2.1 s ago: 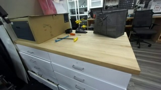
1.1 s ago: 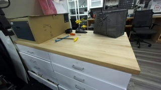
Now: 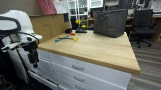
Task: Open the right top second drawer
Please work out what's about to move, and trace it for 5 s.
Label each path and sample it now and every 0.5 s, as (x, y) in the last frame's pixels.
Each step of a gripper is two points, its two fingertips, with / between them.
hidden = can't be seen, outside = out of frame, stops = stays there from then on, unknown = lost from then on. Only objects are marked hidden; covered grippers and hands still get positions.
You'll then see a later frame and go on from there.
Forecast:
gripper: (37, 67)/(38, 62) (43, 77)/(47, 70) outside/(51, 82) outside/(52, 87) (54, 89)/(60, 82) (68, 87)/(71, 79) (71, 89)/(71, 81) (71, 89)/(72, 81) (71, 89)/(72, 81) outside/(72, 82) outside/(72, 85)

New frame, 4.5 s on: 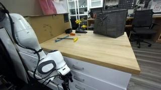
gripper: outside/(72, 82) outside/(72, 85) (71, 89)/(74, 79) (73, 88)/(76, 78) (79, 89)/(82, 80) outside/(81, 81) outside/(82, 81) outside/(82, 82) outside/(82, 82) outside/(81, 84) outside

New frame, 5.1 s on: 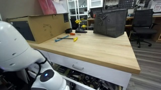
gripper: outside (84, 85)/(84, 73) (78, 80)/(79, 68) (75, 83)/(78, 72) (75, 84)/(79, 74) (77, 85)/(80, 74) outside/(88, 77) outside/(91, 83) outside/(91, 80) outside/(93, 83) outside

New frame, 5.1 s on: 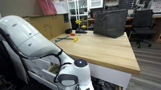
white drawer with metal handle: (78, 82) (76, 82) (74, 83) (73, 83) stops
gripper: outside outside outside (82, 89)/(82, 76) (82, 76)/(81, 63) (79, 70)/(74, 60) (82, 68)/(74, 60) (82, 70)/(75, 61) (77, 66)/(71, 59) (64, 51)/(59, 46) (49, 40)/(43, 36)

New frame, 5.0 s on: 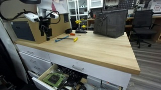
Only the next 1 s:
gripper: (49, 40)/(43, 36) (34, 36)/(29, 32) (22, 30)/(19, 28)

